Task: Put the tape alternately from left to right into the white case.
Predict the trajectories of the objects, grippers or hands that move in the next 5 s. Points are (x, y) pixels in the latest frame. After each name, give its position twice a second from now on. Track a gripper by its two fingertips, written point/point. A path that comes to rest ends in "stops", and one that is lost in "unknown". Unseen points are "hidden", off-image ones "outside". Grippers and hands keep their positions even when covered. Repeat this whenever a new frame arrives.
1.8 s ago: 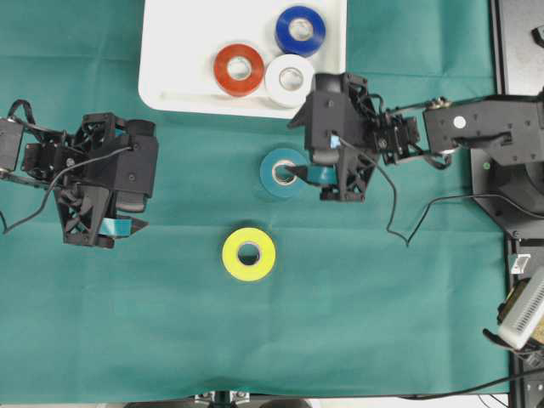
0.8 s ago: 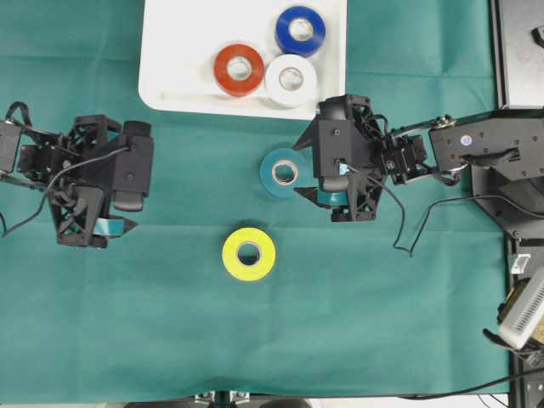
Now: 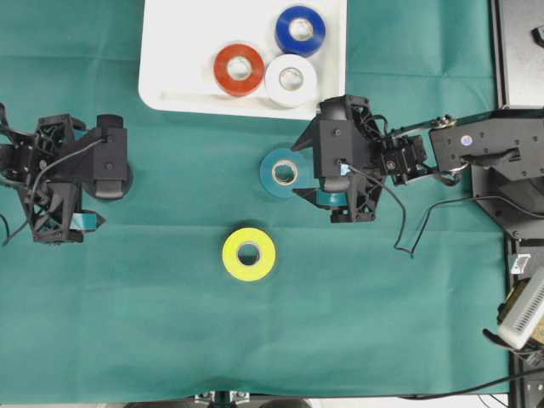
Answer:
black tape roll: (108, 177) (108, 177) (108, 177) (108, 177) (114, 177) (121, 177) (132, 159) (152, 119) (171, 78) (178, 66) (182, 67)
robot's left gripper: (108, 174)/(106, 222) (116, 175)/(115, 221) (115, 176)/(115, 222) (116, 196)/(116, 199) (118, 195)/(118, 199) (127, 195)/(127, 199) (139, 181)/(139, 184) (157, 131)/(157, 134) (180, 92)/(180, 96) (188, 77)/(188, 80) (188, 74)/(188, 77)

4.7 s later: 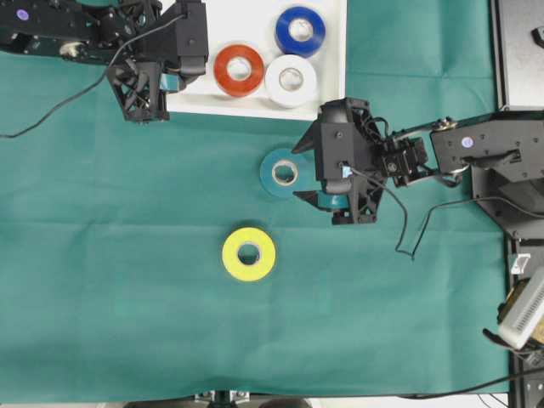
robot's left gripper: (187, 75)/(187, 78) (187, 74)/(188, 77) (188, 58)/(189, 95) (189, 61)/(190, 98) (180, 90)/(177, 127) (163, 137)/(159, 174) (151, 168)/(148, 206) stops
robot's right gripper: (297, 198)/(298, 148) (297, 198)/(298, 148) (297, 198)/(298, 148) (297, 199)/(298, 148) (297, 199)/(298, 148) (297, 198)/(298, 148) (297, 199)/(298, 148) (297, 198)/(298, 148) (296, 212)/(295, 161) (296, 232)/(294, 182) (296, 230)/(294, 181)

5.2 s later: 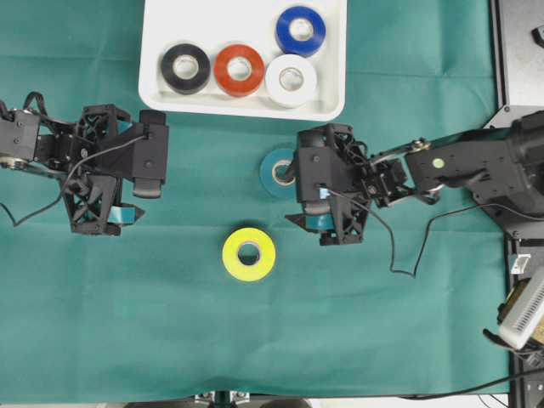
teal tape roll: (285, 173) (285, 173) (286, 173) (286, 170) (286, 165) (280, 154) (270, 137) (265, 70) (259, 26) (257, 11) (253, 11)
robot's right gripper: (288, 222)/(289, 173) (289, 215)/(291, 169) (285, 212)/(287, 175) (284, 201)/(285, 185) (279, 199)/(280, 182) (281, 189)/(283, 171) (264, 164)/(266, 146) (257, 91)/(262, 74) (246, 49)/(252, 33) (244, 31)/(252, 16) (243, 29)/(250, 14)

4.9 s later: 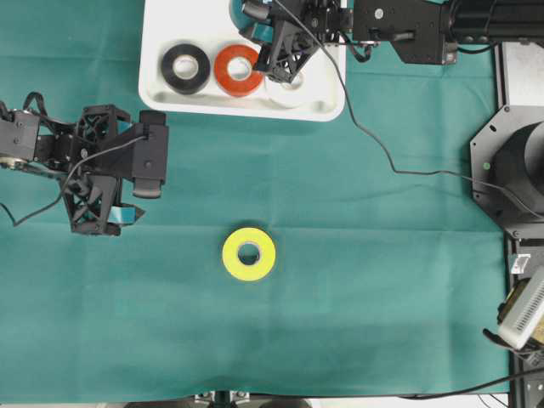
teal tape roll: (256, 10) (241, 13) (225, 16) stops
robot's left gripper: (150, 170)/(147, 207) (150, 170)/(146, 207) (150, 170)/(146, 207) (150, 171)/(146, 208) (150, 171)/(146, 208) (150, 170)/(147, 207) (150, 172)/(146, 209) (150, 174)/(146, 211) (167, 189)/(163, 227) (194, 202)/(205, 235) (206, 214)/(221, 244)
robot's right gripper: (243, 30)/(250, 15) (237, 41)/(255, 3) (236, 42)/outside (244, 75)/(261, 31) (247, 113)/(259, 65) (252, 159)/(256, 109) (271, 199)/(270, 148) (279, 205)/(276, 154) (279, 205)/(276, 154) (279, 205)/(276, 154) (284, 205)/(281, 155)

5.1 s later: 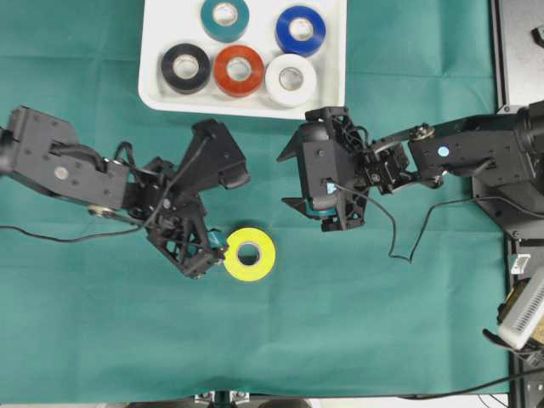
yellow tape roll: (249, 254) (249, 254) (249, 254) (249, 254) (246, 254) (234, 254) (222, 251) (212, 234) (200, 169) (191, 104) (184, 50)
robot's left gripper: (210, 217)/(226, 247) (233, 224)/(249, 253) (230, 224)/(246, 253) (232, 226)/(247, 253) (237, 236)/(239, 240) (233, 235)/(235, 239) (216, 233)/(218, 238) (207, 223)/(209, 227) (193, 157)/(195, 161) (181, 87)/(184, 91) (171, 28)/(174, 31)

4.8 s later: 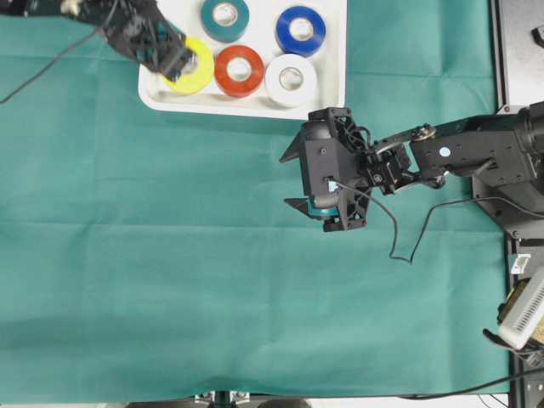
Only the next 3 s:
yellow tape roll: (187, 65) (184, 32) (197, 21) (193, 19) (190, 17) stops
robot's left gripper: (176, 47)/(179, 50) (174, 14)/(177, 16) outside/(188, 2) outside outside/(199, 5) outside/(202, 6) (201, 41)/(217, 61)

